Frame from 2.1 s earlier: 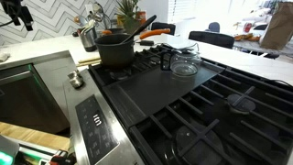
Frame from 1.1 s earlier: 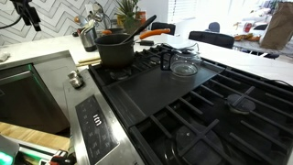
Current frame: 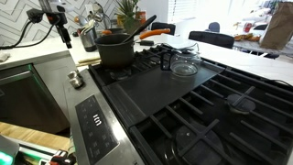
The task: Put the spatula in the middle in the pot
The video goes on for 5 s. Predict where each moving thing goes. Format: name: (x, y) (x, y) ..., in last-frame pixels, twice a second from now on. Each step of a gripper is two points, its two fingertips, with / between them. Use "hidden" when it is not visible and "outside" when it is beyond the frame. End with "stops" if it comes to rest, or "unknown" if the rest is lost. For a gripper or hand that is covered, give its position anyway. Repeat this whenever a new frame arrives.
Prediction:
wooden slotted spatula: (100, 58) (100, 58) (100, 58) (100, 58) (100, 58) (100, 58) (100, 58) (100, 58) (95, 50) (87, 41) (78, 28)
gripper: (70, 48)/(66, 43) (80, 55)/(75, 50) (86, 60)/(82, 54) (90, 62)/(86, 57) (90, 62)/(87, 58) (90, 61)/(88, 58) (90, 60)/(89, 58) (89, 60)/(89, 59) (83, 53)/(83, 51) (74, 44)/(74, 43) (62, 30)/(63, 29)

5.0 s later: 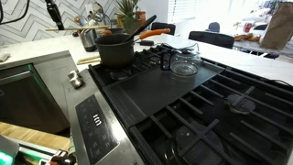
wooden slotted spatula: (78, 28) (78, 22) (81, 25) (85, 29) (90, 32) (95, 33) (98, 34) (100, 35) stops
gripper: (62, 30)/(63, 29) (60, 22)/(61, 21) (61, 23)/(63, 21) (66, 26)/(67, 24) (71, 27)/(73, 24) (79, 29)/(81, 26) (82, 32)/(84, 29) (84, 34)/(87, 30) (84, 31)/(86, 28) (79, 23)/(83, 20) (85, 25)/(88, 22)

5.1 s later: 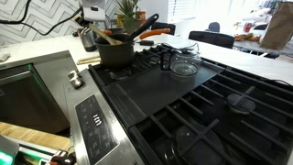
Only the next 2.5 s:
gripper: (86, 27)/(90, 24) (90, 36)/(94, 33) (87, 33)/(97, 24) (68, 24)/(77, 13) (49, 18)/(57, 11) (39, 12)/(46, 10)

